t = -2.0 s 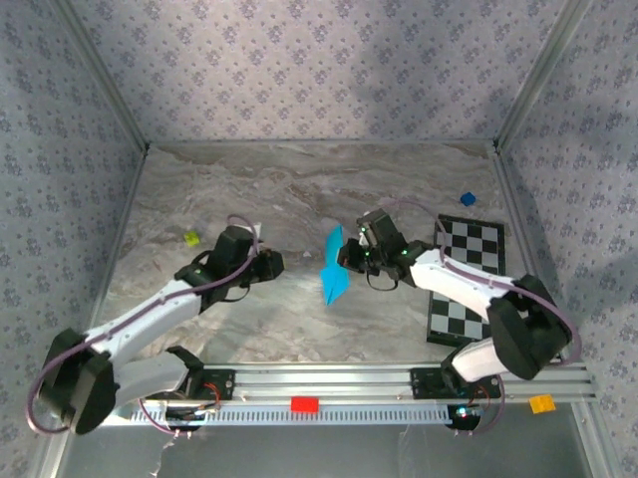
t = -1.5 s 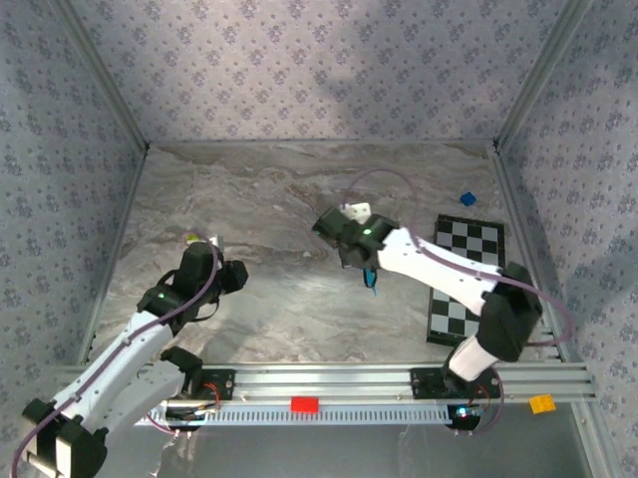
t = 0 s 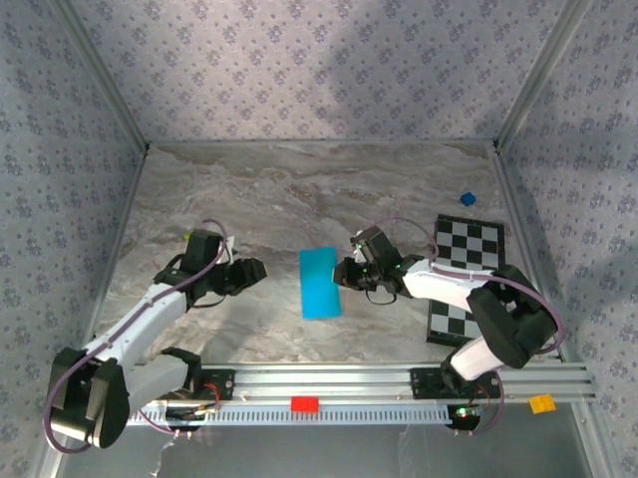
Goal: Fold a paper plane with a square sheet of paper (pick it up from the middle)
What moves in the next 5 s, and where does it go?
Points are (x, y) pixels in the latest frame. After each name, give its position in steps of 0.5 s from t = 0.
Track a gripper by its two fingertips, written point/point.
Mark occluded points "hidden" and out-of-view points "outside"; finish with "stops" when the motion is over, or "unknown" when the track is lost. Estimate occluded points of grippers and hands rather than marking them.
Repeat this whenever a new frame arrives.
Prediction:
robot's left gripper: (256, 280)/(266, 274) (279, 288)/(290, 280) (296, 288)/(306, 281) (302, 286)/(310, 280) (303, 286)/(310, 281) (305, 285)/(311, 281) (306, 280)/(313, 275) (308, 280)/(311, 278) (304, 279)/(304, 279) (299, 281)/(299, 281) (299, 281)/(299, 281)
robot's right gripper: (334, 278)/(337, 278) (332, 286)/(333, 287) (331, 286)/(333, 287) (331, 286)/(333, 287) (332, 286)/(333, 287) (332, 286)/(333, 287) (332, 286)/(333, 287) (331, 285)/(333, 286) (330, 276)/(341, 281) (300, 316)/(311, 303) (298, 316)/(308, 300)

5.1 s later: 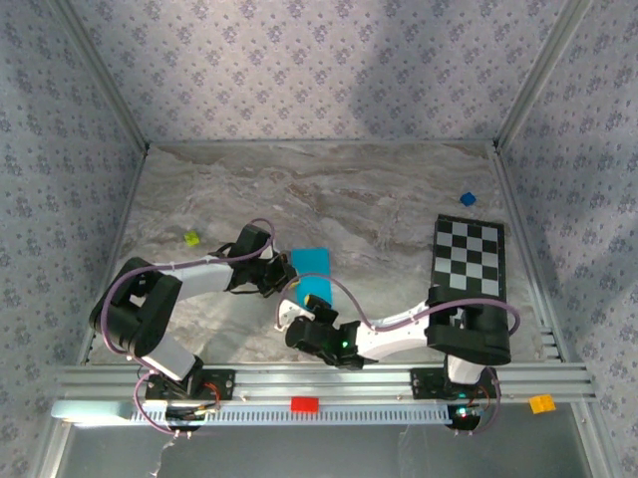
robot's left gripper: (299, 282)/(299, 282) (298, 282)/(298, 282) (297, 284)/(297, 284) (289, 282)/(295, 277) (287, 255)/(291, 251) (308, 265)/(308, 265) (308, 271)/(308, 271) stops
robot's right gripper: (298, 315)/(308, 300) (304, 309)/(308, 303) (303, 306)/(306, 302) (305, 304)/(305, 304) (302, 300)/(302, 299) (295, 301)/(295, 301) (303, 296)/(303, 296) (308, 296)/(308, 296) stops

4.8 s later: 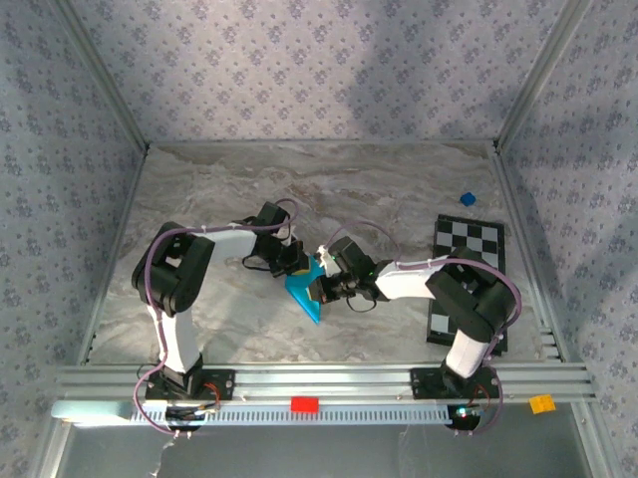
robot's left gripper: (308, 271)/(308, 271) (308, 271)/(308, 271) (308, 271)/(308, 271) (303, 265)/(306, 264) (292, 255)/(292, 255) (291, 280)/(291, 280) (299, 288)/(299, 288) (300, 290)/(300, 290) stops
robot's right gripper: (310, 293)/(310, 293) (310, 294)/(310, 294) (310, 295)/(310, 295) (309, 295)/(309, 295) (308, 294)/(308, 294) (308, 294)/(308, 294) (308, 294)/(308, 294) (309, 294)/(309, 294) (308, 294)/(309, 294) (311, 281)/(320, 281) (303, 306)/(304, 306)

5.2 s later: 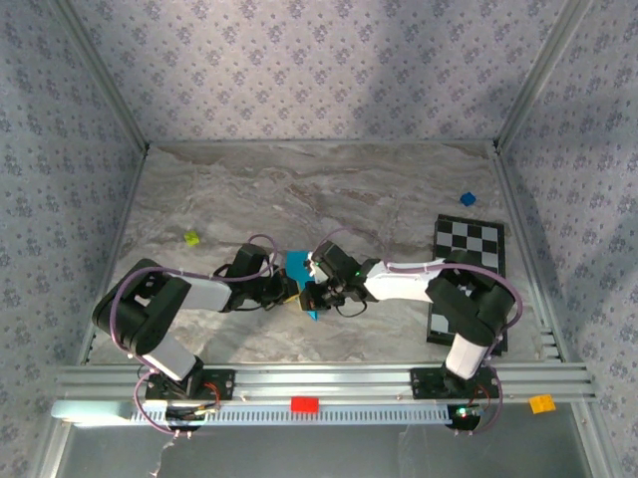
blue sheet of paper: (304, 280) (304, 280) (305, 280) (306, 280) (305, 280) (302, 279) (299, 279) (294, 280) stops
robot's right gripper: (302, 306)/(302, 306) (306, 309)/(307, 309) (309, 311)/(310, 311) (300, 311)/(302, 311) (304, 314)/(308, 314) (311, 318)/(314, 319) (316, 313)/(317, 313) (298, 299)/(298, 299) (306, 305)/(306, 305) stops

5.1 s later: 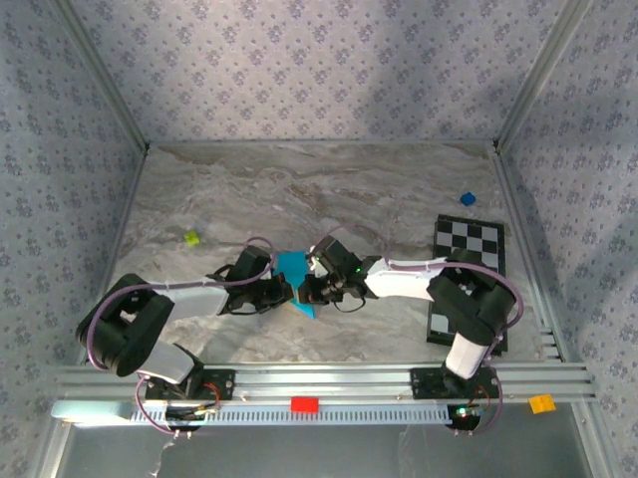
robot's left gripper: (293, 296)/(293, 296) (294, 296)/(294, 296) (287, 295)/(287, 295) (279, 290)/(279, 290) (272, 284)/(272, 284) (265, 280)/(265, 280) (285, 280)/(285, 280) (290, 292)/(290, 292) (281, 288)/(281, 288) (271, 280)/(272, 279) (280, 288)/(280, 288)

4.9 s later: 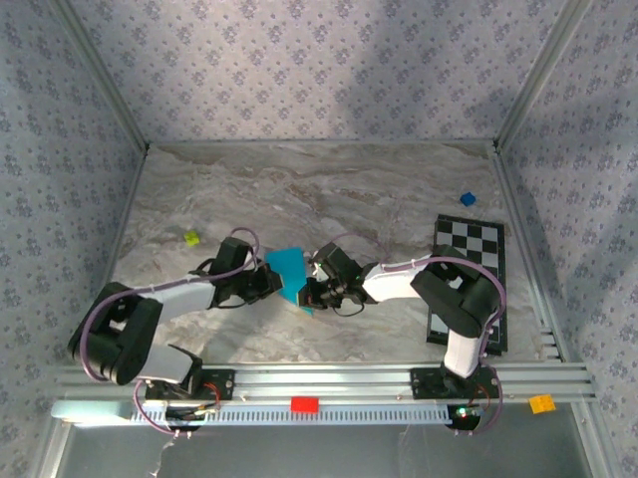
blue sheet of paper: (288, 275) (292, 275) (293, 275) (293, 273) (293, 273) (297, 277) (301, 284) stops
robot's left gripper: (282, 286)/(282, 285) (283, 287)/(283, 287) (283, 287)/(283, 287) (283, 287)/(283, 287) (284, 287)/(284, 287) (286, 289)/(286, 289) (283, 293)/(288, 290) (267, 291)/(277, 283) (271, 287)/(281, 278) (272, 287)/(282, 278) (273, 292)/(284, 281)
robot's right gripper: (300, 303)/(300, 303) (294, 295)/(294, 295) (289, 293)/(289, 293) (305, 306)/(305, 306) (311, 308)/(312, 308) (320, 308)/(321, 308) (328, 290)/(342, 290) (310, 290)/(320, 289) (306, 285)/(311, 285) (309, 289)/(313, 289) (313, 288)/(313, 288)

